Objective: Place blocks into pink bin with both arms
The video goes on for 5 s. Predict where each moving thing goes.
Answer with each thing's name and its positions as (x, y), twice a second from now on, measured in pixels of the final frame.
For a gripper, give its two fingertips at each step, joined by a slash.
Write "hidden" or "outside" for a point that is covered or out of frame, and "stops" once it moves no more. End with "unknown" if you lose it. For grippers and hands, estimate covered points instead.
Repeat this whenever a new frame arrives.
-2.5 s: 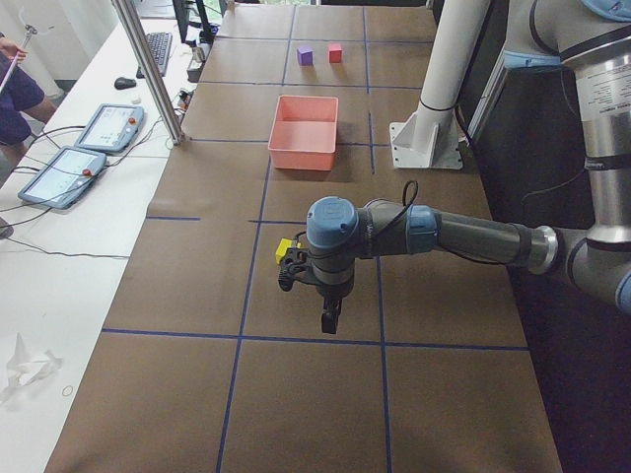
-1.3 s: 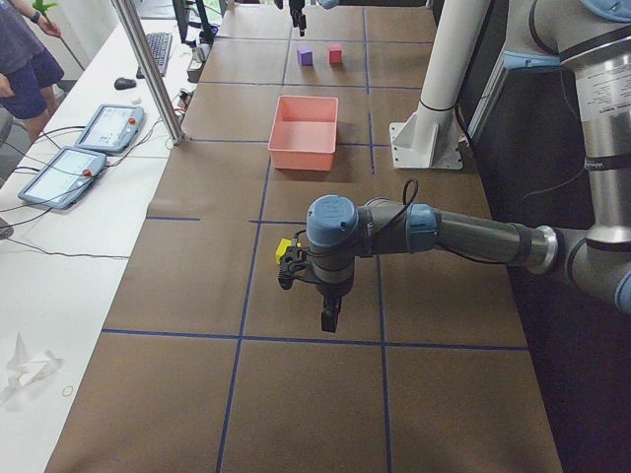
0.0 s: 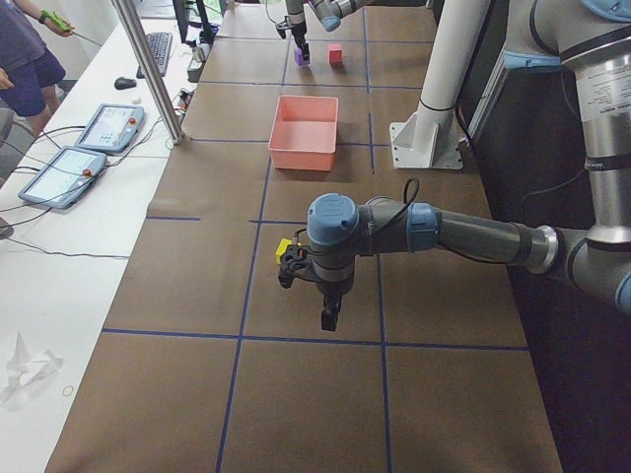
purple block: (302, 57) (289, 70) (284, 84) (295, 101) (297, 111) (294, 117) (294, 117) (294, 117) (294, 117) (294, 117) hidden
yellow block: (289, 253) (289, 253) (289, 253) (289, 253) (289, 253) (289, 253) (289, 253) (289, 252) (289, 251) (287, 238) (282, 200)
robot's left gripper: (331, 325)/(338, 290) (331, 324)/(338, 289) (326, 313)/(335, 279) (302, 287)/(317, 257) (292, 259)/(307, 231) (276, 260)/(290, 234) (280, 261)/(290, 237) (287, 259)/(296, 237) (289, 265)/(298, 243) (291, 254)/(297, 241) (285, 221)/(289, 209)
robot's right gripper: (307, 60)/(303, 55) (290, 72)/(288, 66) (283, 88)/(285, 82) (295, 108)/(300, 100) (300, 114)/(306, 101) (296, 90)/(299, 77) (295, 74)/(297, 62) (297, 73)/(298, 61) (297, 73)/(298, 61) (297, 68)/(297, 57) (303, 49)/(300, 39)

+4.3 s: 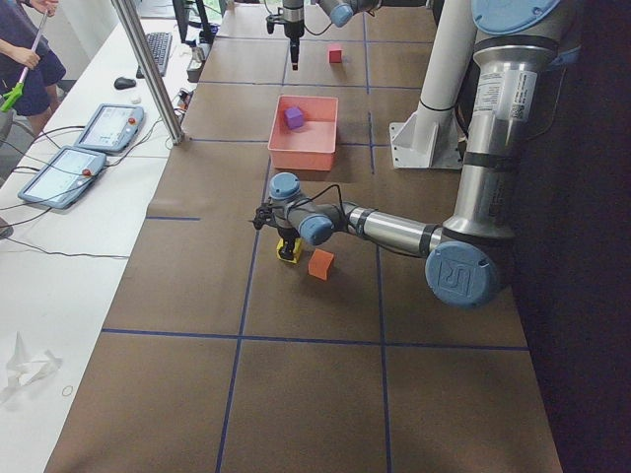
yellow block: (289, 250) (283, 212) (278, 174) (293, 148) (311, 137) (317, 134) stops
robot's left gripper: (290, 260)/(297, 244) (288, 236)/(293, 223) (282, 184)/(285, 172) (299, 137)/(300, 126) (313, 132)/(312, 114) (314, 131)/(313, 113) (314, 131)/(313, 113) (314, 132)/(313, 114) (315, 135)/(315, 116) (310, 146)/(315, 128) (298, 172)/(309, 155)
robot's right gripper: (297, 72)/(298, 60) (300, 57)/(299, 46) (312, 33)/(307, 23) (329, 22)/(322, 13) (334, 29)/(329, 20) (334, 45)/(331, 36) (337, 53)/(334, 44) (339, 58)/(336, 49) (332, 62)/(329, 56) (312, 69)/(311, 63) (306, 79)/(308, 71)

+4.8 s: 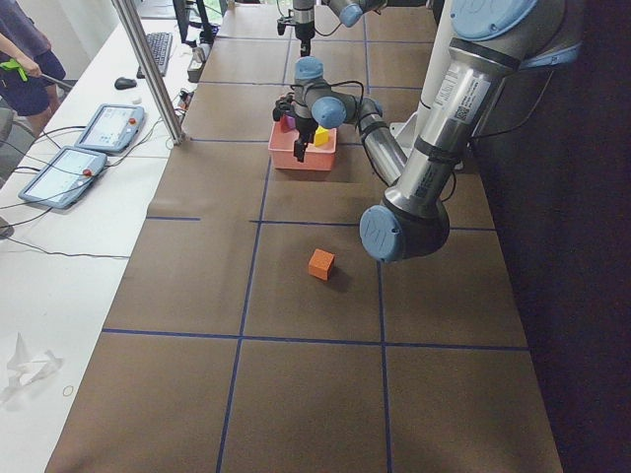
red block: hidden (301, 96) (294, 116) (288, 137) stops
orange block: (320, 264) (320, 264) (320, 264) (320, 264) (320, 264) (320, 264) (320, 266) (320, 267) (320, 263) (319, 244) (315, 203)
robot's left gripper: (301, 162)/(310, 144) (299, 195)/(312, 177) (317, 236)/(330, 215) (321, 253)/(332, 231) (319, 261)/(329, 239) (317, 269)/(327, 247) (315, 275)/(325, 253) (315, 279)/(323, 258) (317, 275)/(322, 261) (317, 253)/(322, 241) (307, 202)/(312, 190)
robot's right gripper: (307, 74)/(308, 67) (303, 94)/(306, 86) (300, 106)/(305, 93) (301, 106)/(306, 93) (302, 106)/(306, 93) (302, 105)/(307, 92) (303, 105)/(308, 92) (304, 98)/(308, 86) (293, 82)/(296, 70) (286, 54)/(284, 43) (292, 24)/(286, 15)

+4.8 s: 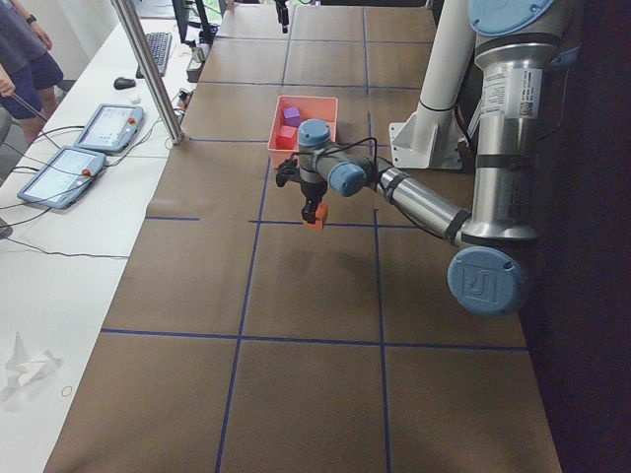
orange block: (315, 216) (315, 176) (315, 136) (308, 130) (298, 141) (291, 149) hidden hidden (291, 150) stops
robot's left gripper: (312, 222)/(317, 210) (304, 160)/(307, 149) (313, 132)/(313, 121) (312, 130)/(312, 120) (308, 137)/(311, 120) (284, 165)/(294, 147) (264, 230)/(279, 206) (282, 285)/(295, 256) (295, 303)/(305, 271) (307, 317)/(314, 285) (309, 319)/(316, 287)
robot's right gripper: (287, 34)/(283, 24) (306, 7)/outside outside outside stops

